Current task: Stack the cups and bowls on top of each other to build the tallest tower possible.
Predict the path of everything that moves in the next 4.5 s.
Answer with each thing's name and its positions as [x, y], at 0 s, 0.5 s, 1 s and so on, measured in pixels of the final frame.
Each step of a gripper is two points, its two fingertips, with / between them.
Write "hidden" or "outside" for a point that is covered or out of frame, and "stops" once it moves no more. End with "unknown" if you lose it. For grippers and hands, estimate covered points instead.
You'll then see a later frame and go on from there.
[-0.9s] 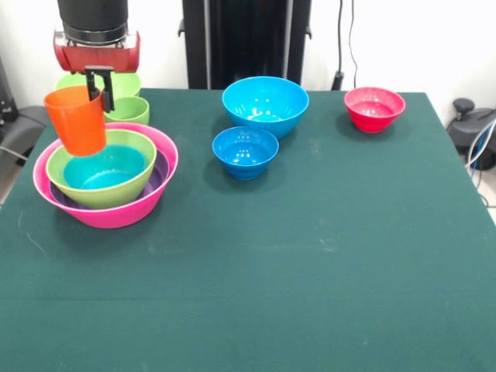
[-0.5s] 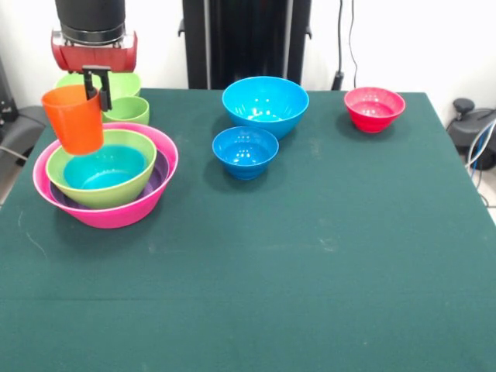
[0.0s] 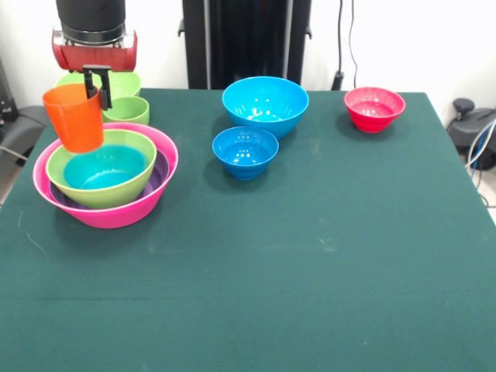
orange cup: [74, 117] [76, 114] [86, 113] [93, 116] [99, 129] [96, 131] [92, 129] [91, 128] [82, 125] [79, 127]
gripper: [105, 106]/[105, 106] [105, 103]/[105, 103] [114, 100]/[114, 100] [127, 98]/[109, 98] [131, 103]/[103, 103] [127, 108]/[99, 108] [122, 106]/[95, 106] [120, 105]/[93, 104] [109, 107]/[109, 107] [108, 113]/[108, 113]

